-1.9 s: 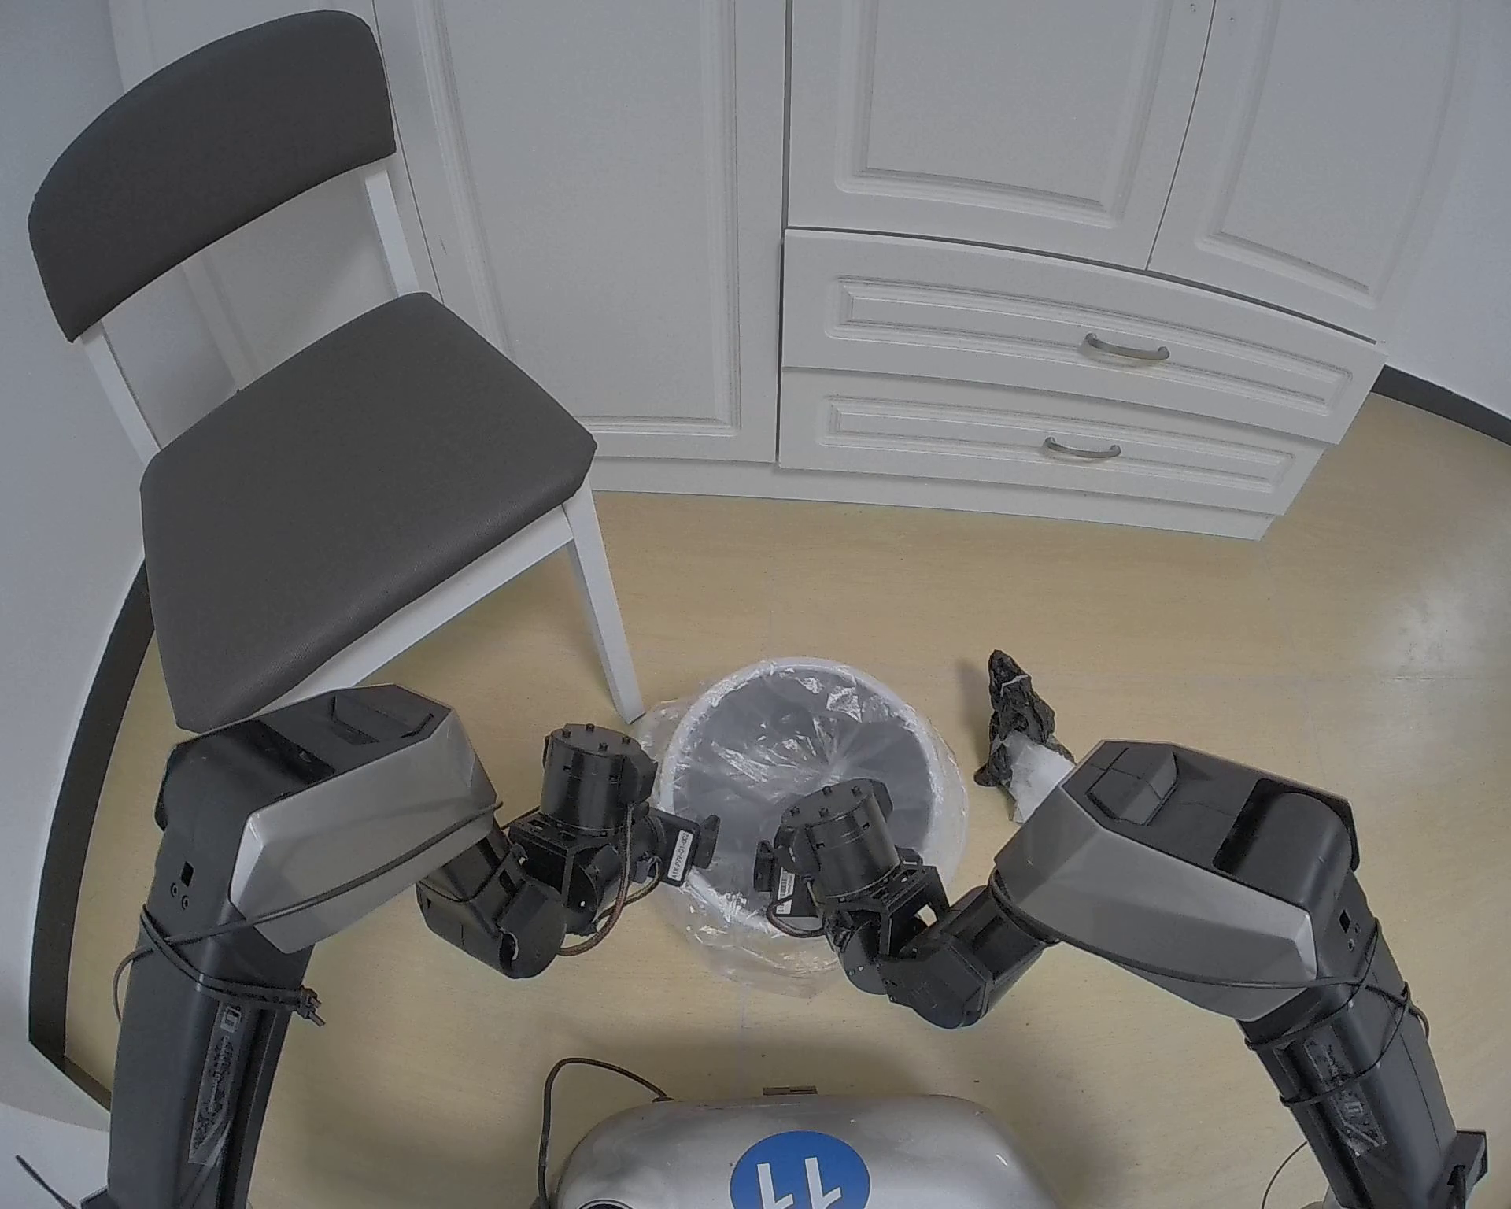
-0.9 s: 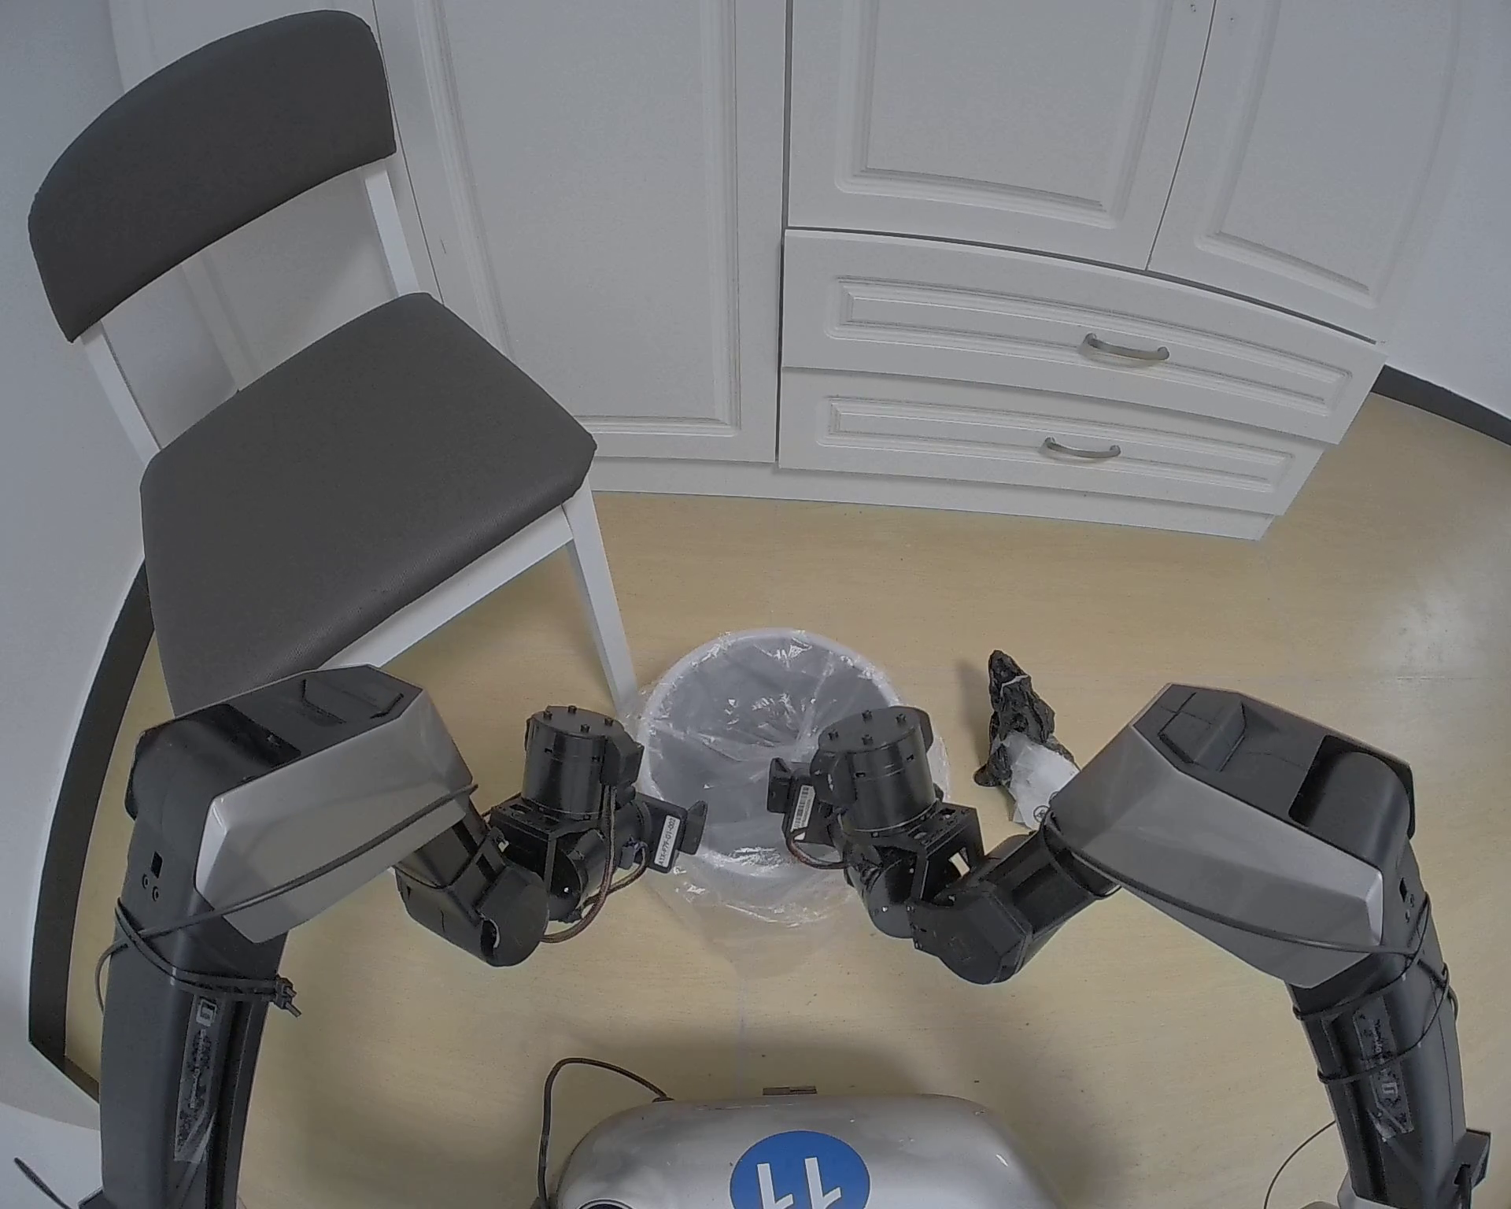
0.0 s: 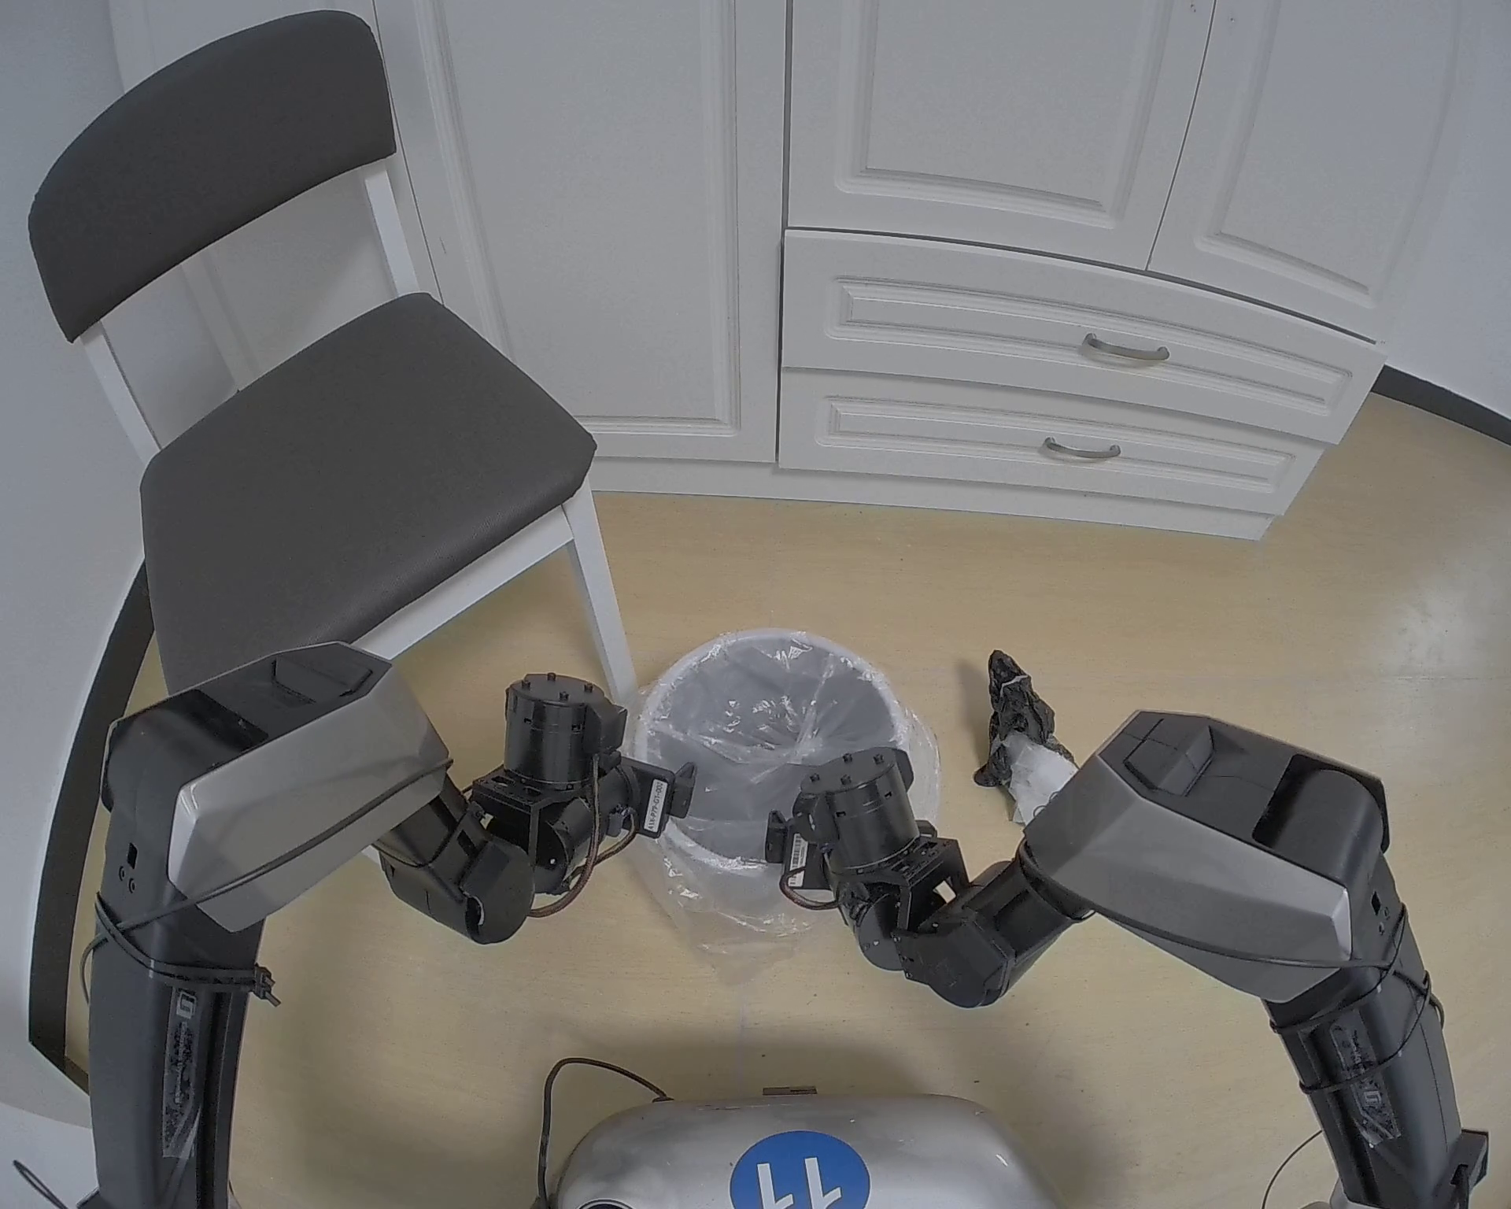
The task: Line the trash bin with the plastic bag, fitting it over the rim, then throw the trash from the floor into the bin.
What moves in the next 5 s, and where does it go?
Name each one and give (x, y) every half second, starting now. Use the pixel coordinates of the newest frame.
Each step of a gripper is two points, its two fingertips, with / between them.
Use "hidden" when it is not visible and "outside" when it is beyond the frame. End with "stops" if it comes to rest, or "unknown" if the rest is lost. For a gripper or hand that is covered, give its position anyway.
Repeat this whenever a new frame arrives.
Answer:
robot's left gripper: (584, 735)/(688, 767) (581, 729)/(688, 761) (539, 729)/(639, 780) (511, 757)/(600, 809) (560, 807)/(648, 841) (562, 836)/(652, 860) (526, 874)/(620, 905) (437, 896)/(544, 942) (338, 820)/(459, 870) (222, 688)/(354, 750) (132, 611)/(265, 645)
robot's right gripper: (781, 815)/(892, 818) (781, 841)/(896, 835) (791, 794)/(909, 794) (875, 727)/(985, 734) (955, 681)/(1049, 699) (967, 669)/(1060, 689) (1007, 642)/(1112, 643) (1095, 598)/(1212, 580) (1228, 529)/(1342, 510) (1340, 471)/(1454, 442) (1373, 423)/(1486, 412)

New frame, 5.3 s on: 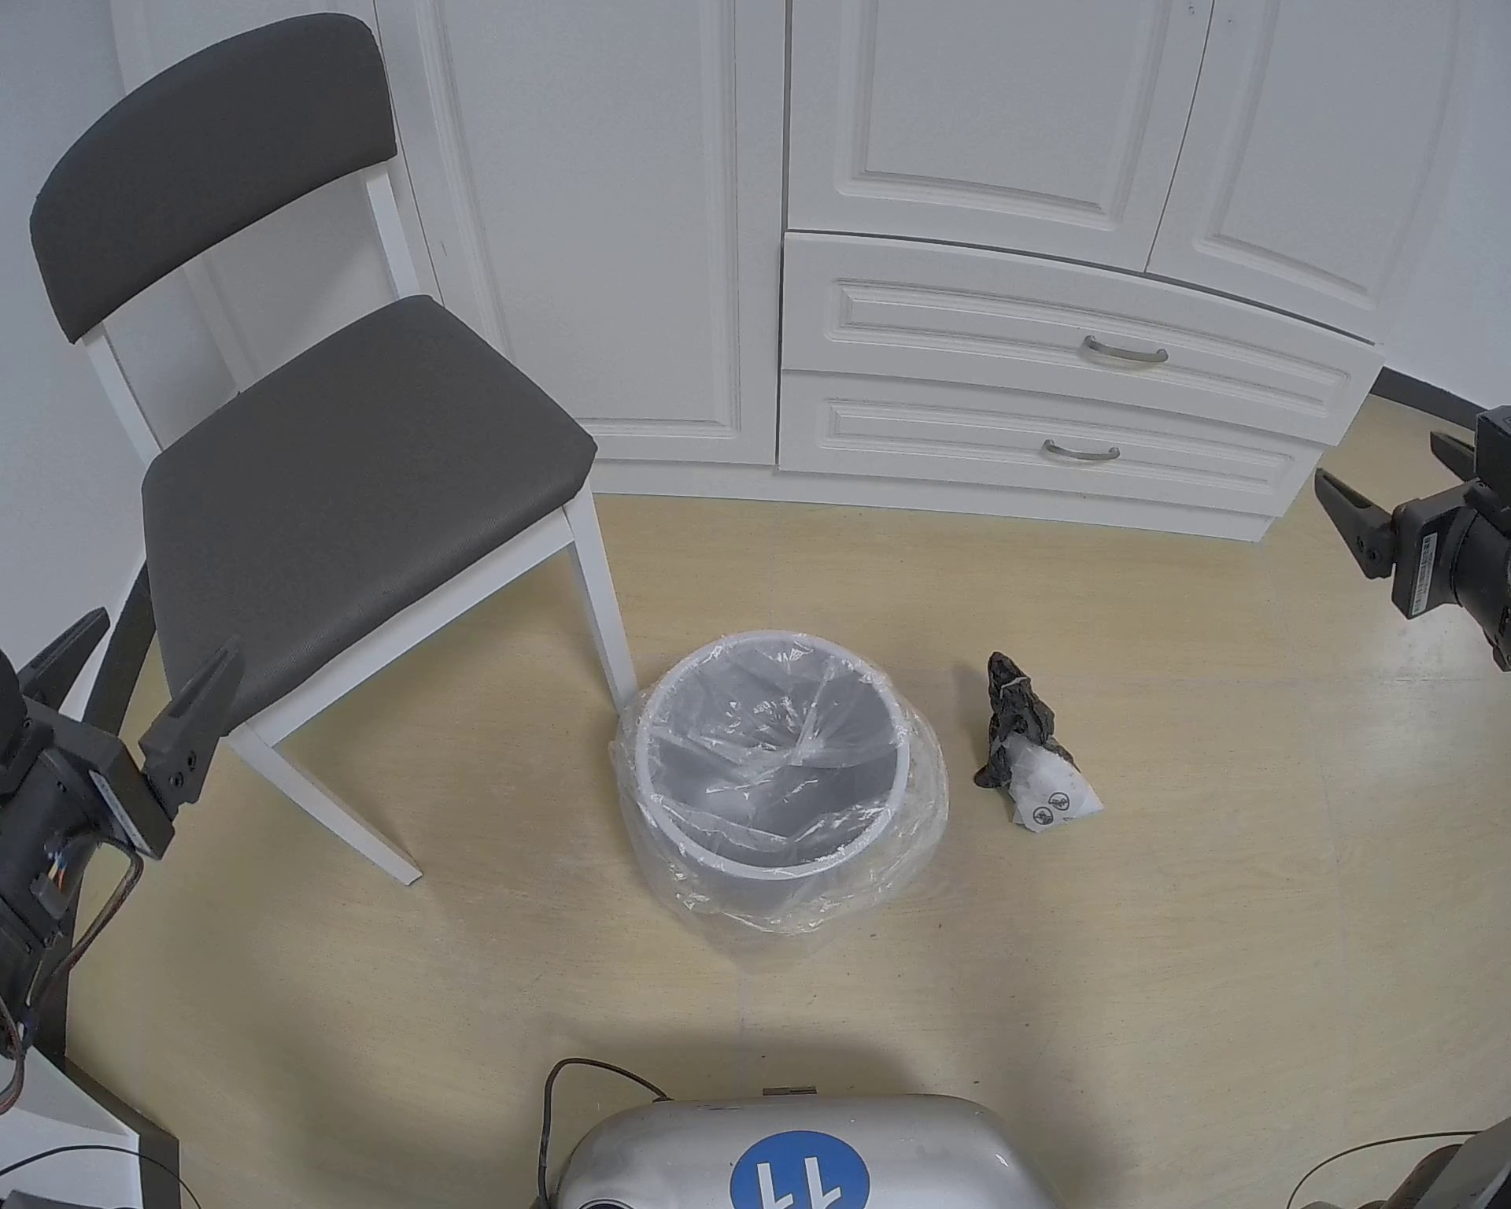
robot's left gripper: (104, 621)/(230, 649) (119, 732)/(237, 754) (146, 784)/(267, 821) (94, 772)/(203, 785) (53, 794)/(154, 800) (23, 824)/(118, 836) (13, 818)/(103, 834) (6, 820)/(94, 844) (0, 824)/(87, 848) stops
robot's right gripper: (1325, 476)/(1433, 442) (1337, 445)/(1424, 439) (1270, 487)/(1358, 475) (1167, 556)/(1247, 539) (1130, 609)/(1206, 591) (1099, 642)/(1175, 620) (1043, 714)/(1116, 689) (1005, 761)/(1076, 738) (981, 766)/(1054, 743) (1009, 745)/(1031, 738) (1021, 729)/(1025, 728)

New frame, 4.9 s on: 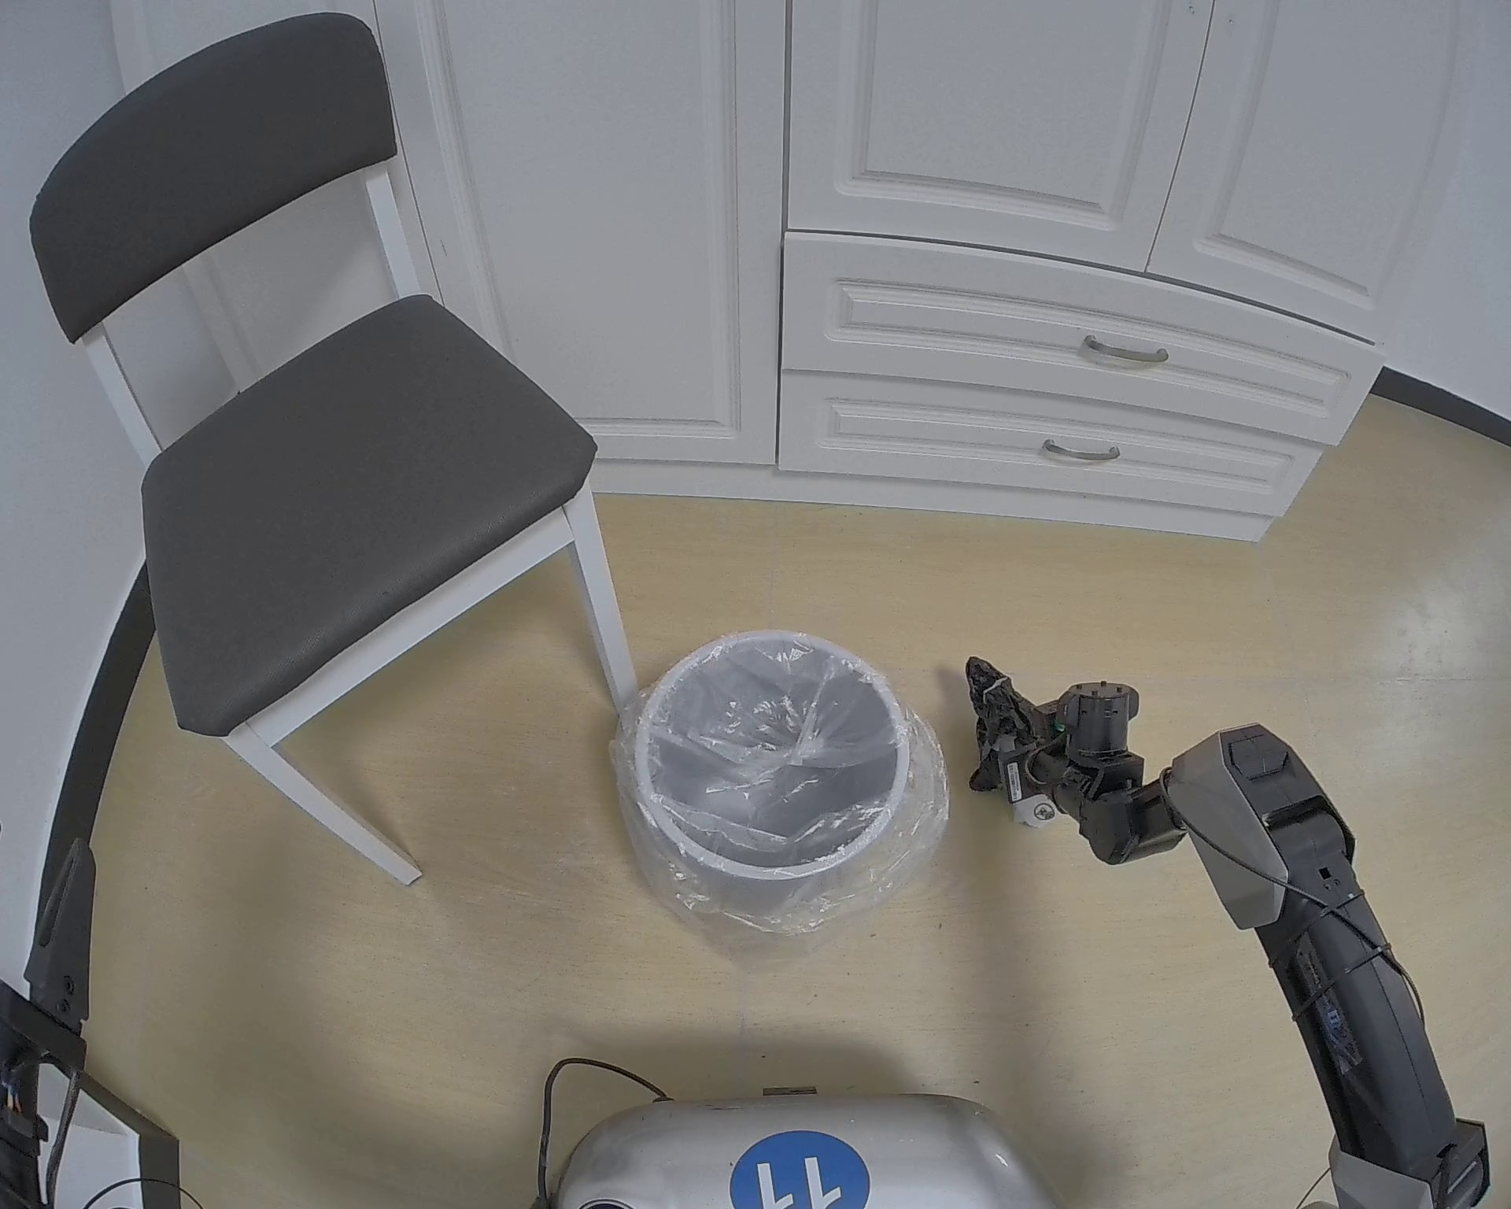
white round trash bin: (772, 760) (772, 760) (772, 778) (772, 793) stops
clear plastic bag: (779, 784) (779, 784) (779, 800) (779, 816) stops
crumpled black and white trash: (1018, 748) (1013, 741) (1019, 755) (1022, 767) (1018, 774) (1010, 769) (1014, 724) (1041, 646) (1025, 584) (920, 576) (781, 615)
robot's left gripper: outside/(82, 847) (2, 822)/(89, 859) (47, 871)/(153, 935) (51, 880)/(159, 941) (49, 879)/(156, 941) (46, 879)/(154, 941) (57, 895)/(167, 956) (70, 910)/(187, 976) (71, 877)/(189, 958) (72, 614)/(186, 707) (13, 598)/(135, 669)
robot's right gripper: (1020, 741)/(1024, 740) (988, 727)/(1060, 696) (979, 734)/(1055, 708) (980, 733)/(1056, 708) (976, 780)/(1050, 762) (1006, 777)/(1027, 772) (1025, 734)/(1029, 733) (1065, 643)/(1071, 642) (1051, 589)/(1057, 586) (974, 526)/(982, 523) (813, 609)/(821, 606)

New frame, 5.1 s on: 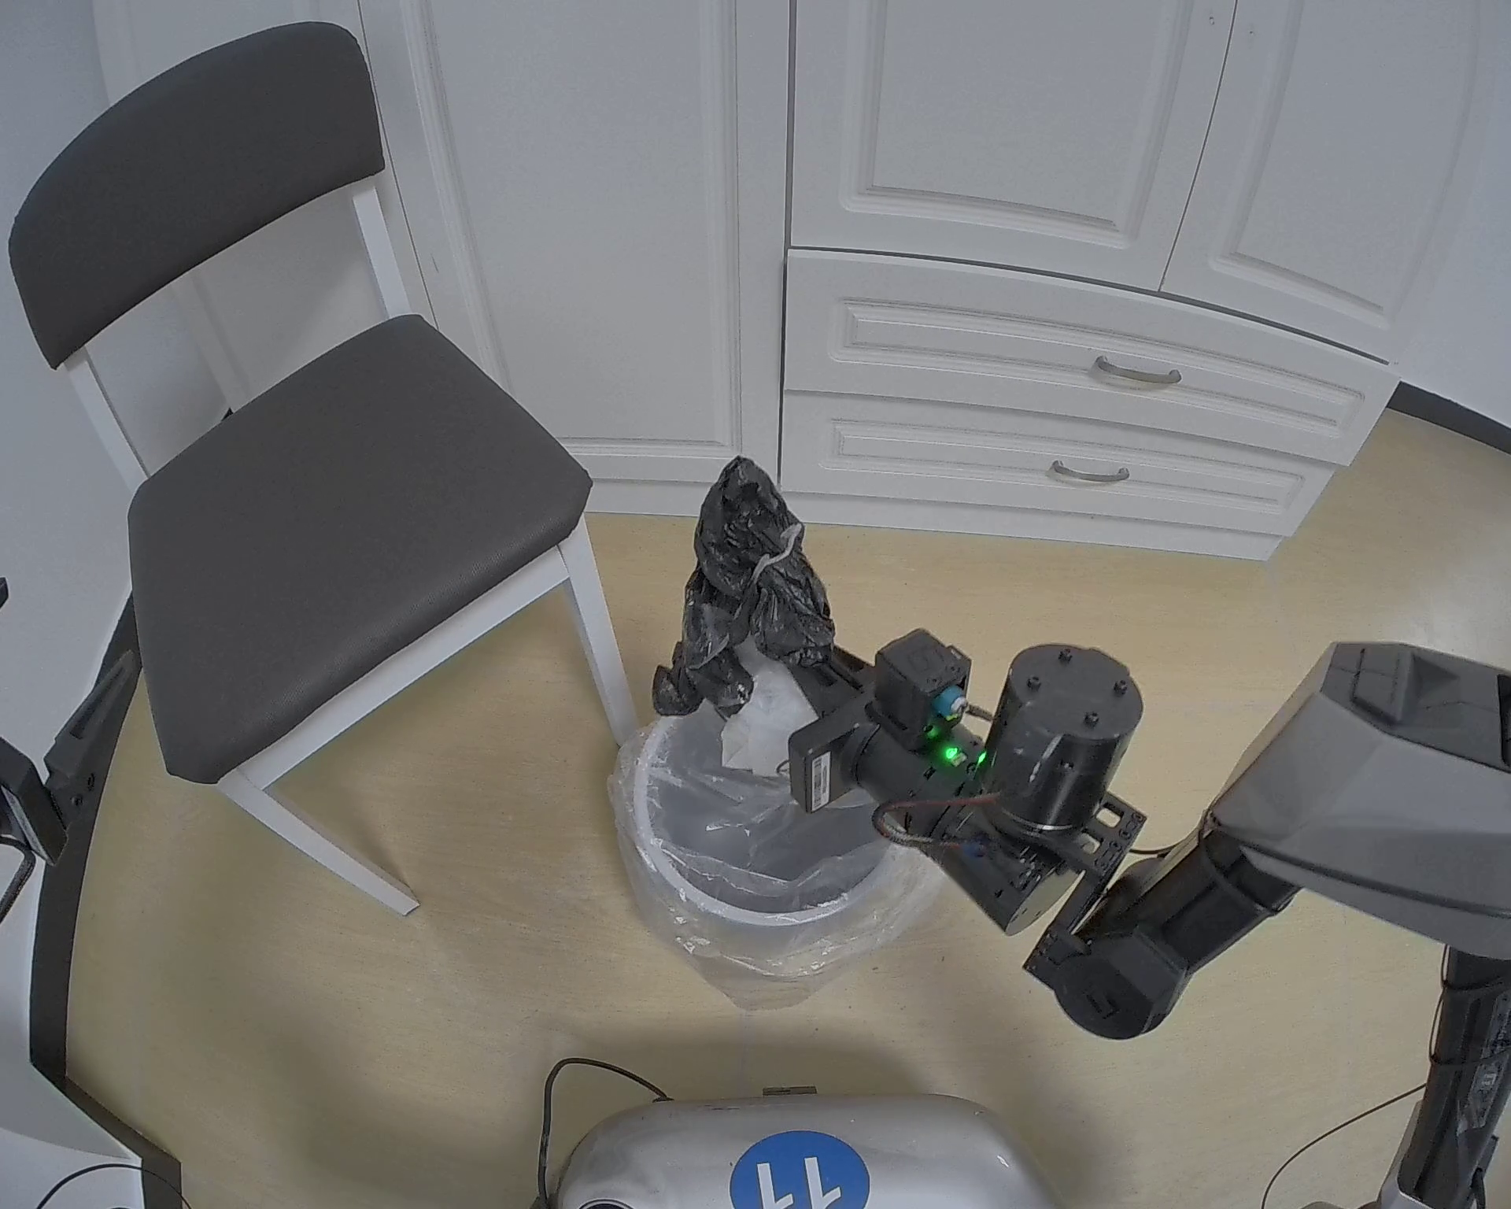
crumpled black and white trash: (753, 623) (744, 660) (736, 697) (727, 734) (744, 758) (756, 779) (758, 780) (753, 770) (749, 760) stops
robot's left gripper: (2, 588)/(124, 658) outside/(85, 625) stops
robot's right gripper: (791, 643)/(799, 639) (750, 739)/(757, 735) (742, 749)/(749, 745) (758, 748)/(765, 745) (770, 771)/(776, 768) (785, 797)/(790, 794) (779, 783)/(785, 780) (763, 770)/(769, 768) (779, 766)/(784, 764) (759, 765)/(769, 761) (711, 775)/(808, 735)

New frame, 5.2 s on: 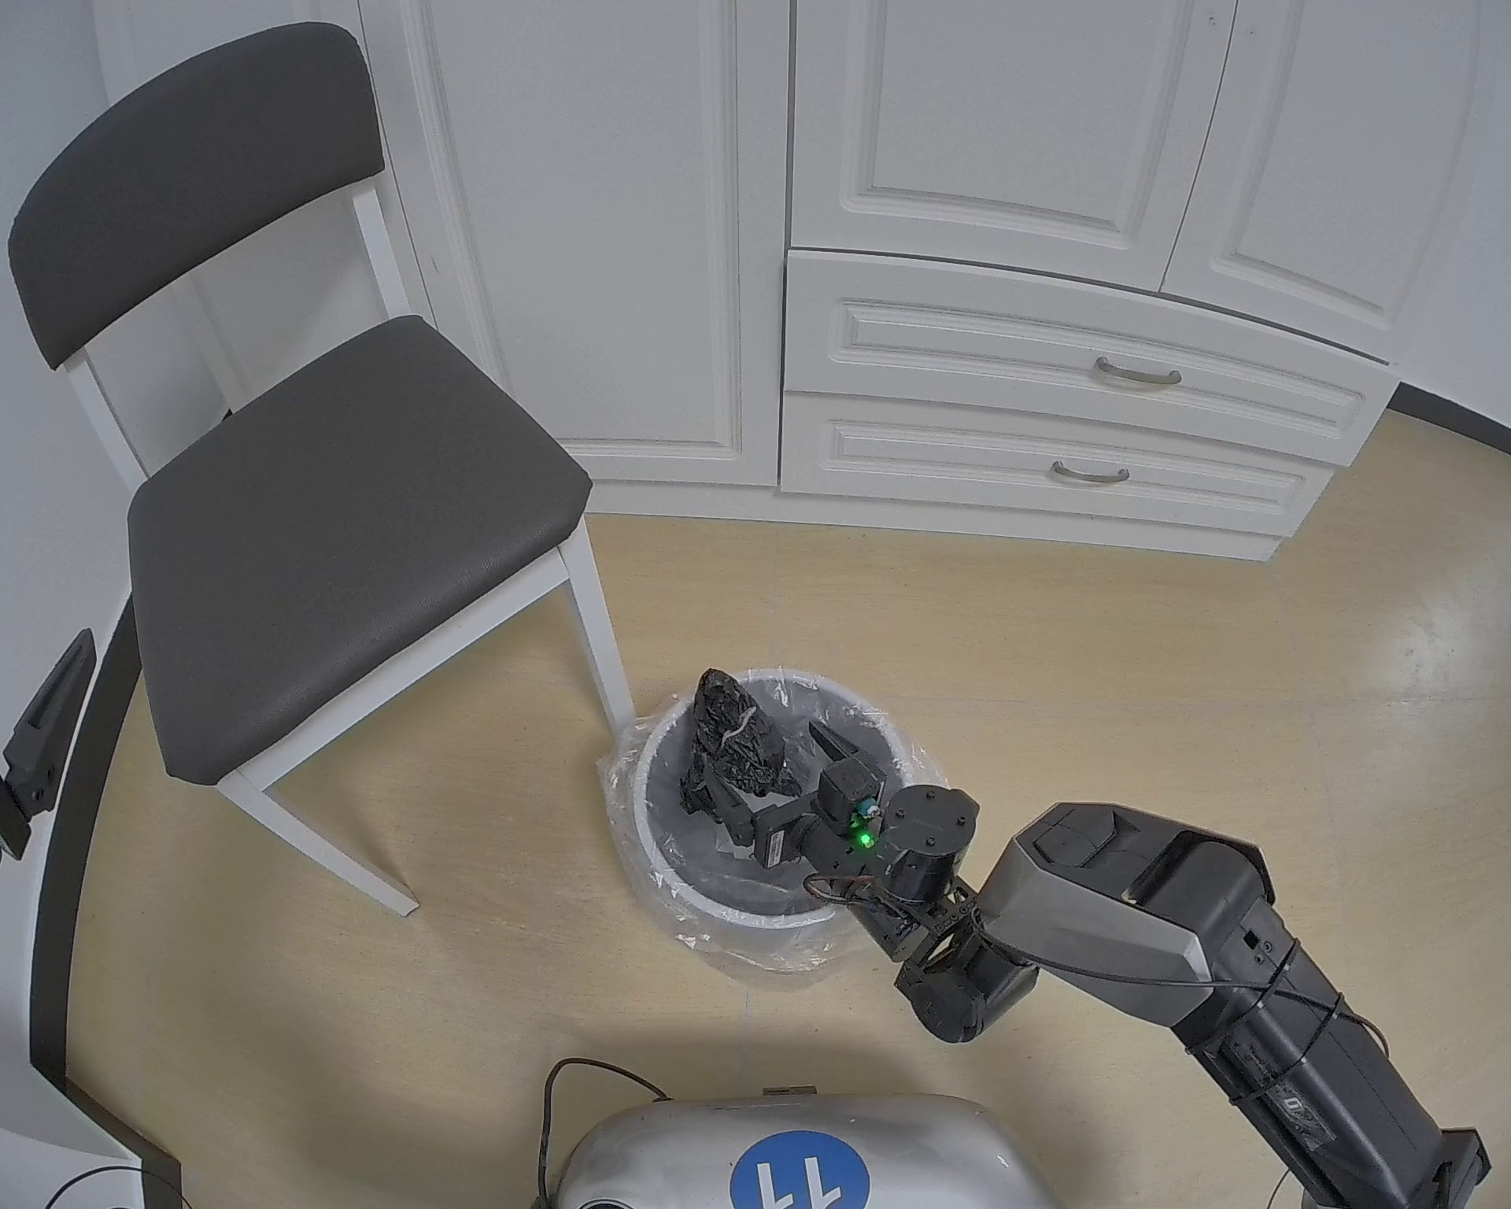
crumpled black and white trash: (741, 765) (750, 782) (759, 799) stops
robot's left gripper: outside/(82, 635) outside/(83, 637) outside/(82, 635) outside/(82, 636) outside/(83, 637) outside/(94, 653) (50, 631)/(177, 720) (144, 664)/(268, 713) (136, 662)/(252, 682) (73, 587)/(178, 589) outside/(73, 614)
robot's right gripper: (713, 768)/(811, 727) (703, 746)/(800, 708) (768, 744)/(774, 742) (785, 800)/(790, 796) (738, 818)/(834, 750) (783, 767)/(888, 696) (1012, 727)/(1123, 693) (1213, 711)/(1320, 706) (1374, 641)/(1464, 672) outside outside

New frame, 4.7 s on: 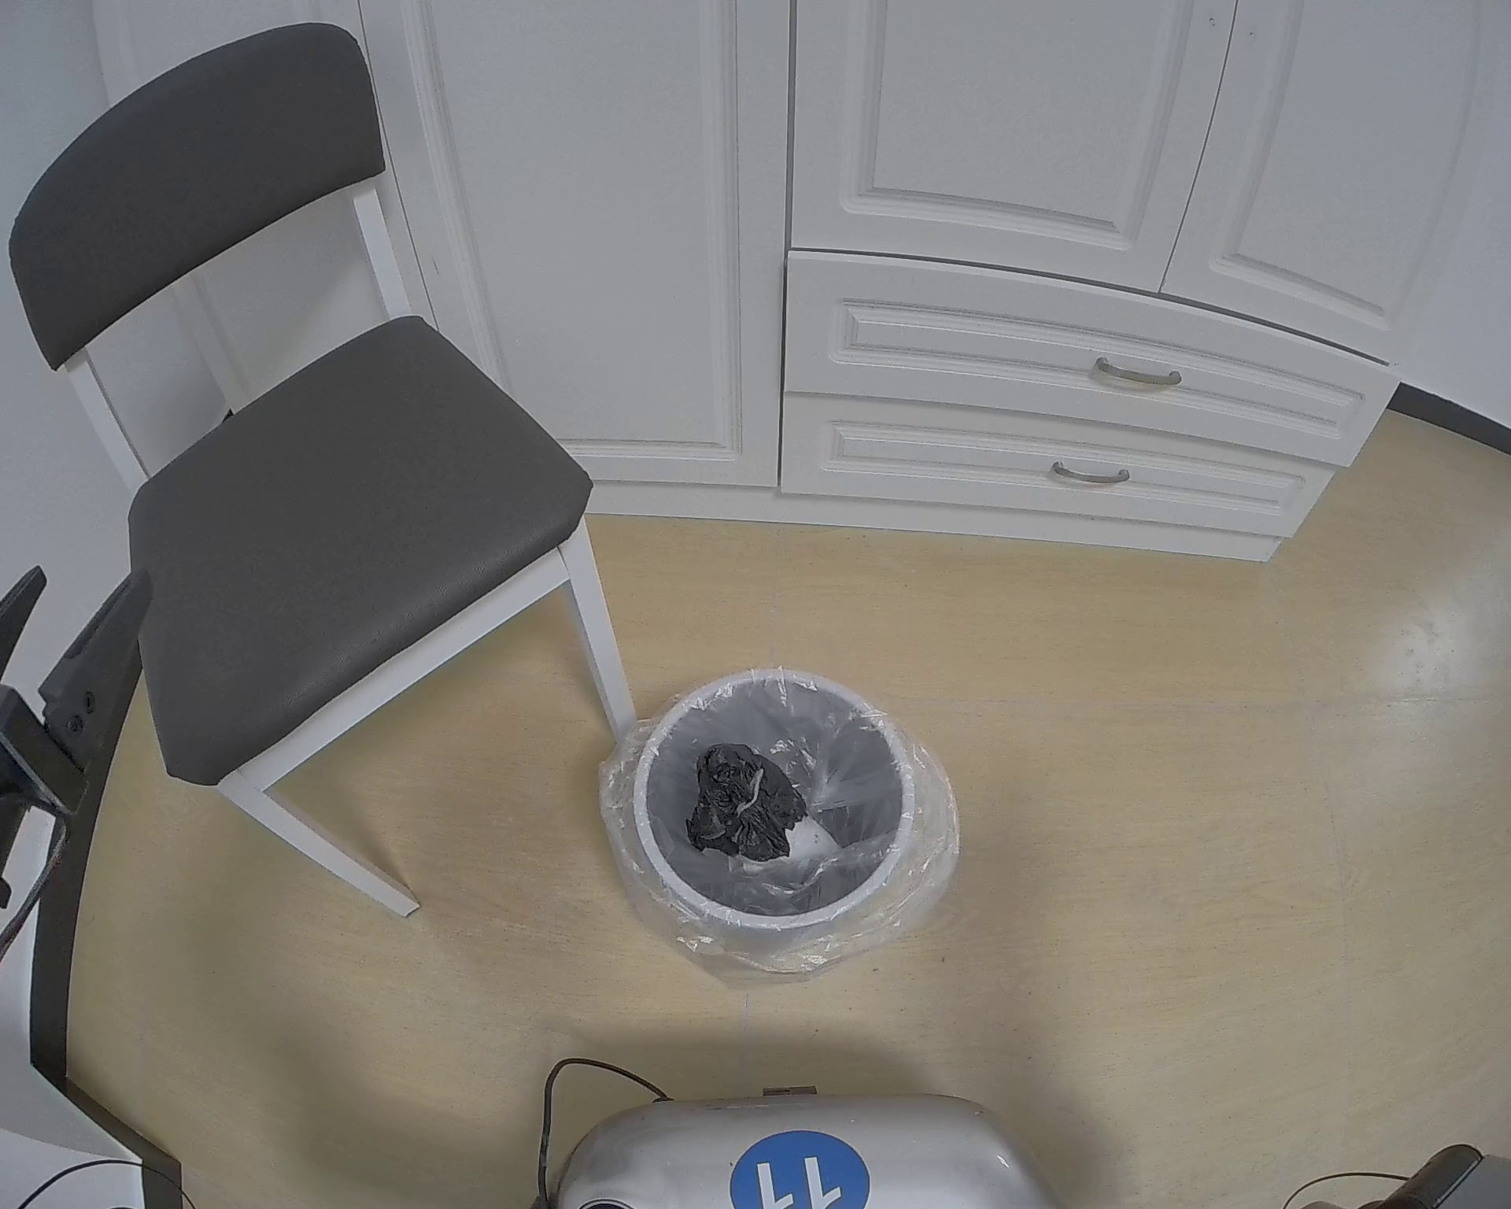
robot's left gripper: (37, 578)/(134, 576) outside/(31, 660) outside outside outside outside outside/(68, 980) (32, 995)/(135, 1036) (49, 1001)/(156, 1052) (72, 1015)/(184, 1076) (71, 1014)/(182, 1075)
robot's right gripper: outside outside outside outside outside outside outside outside (1485, 960)/outside (1433, 1001)/(1509, 957) (1416, 1019)/(1500, 961)

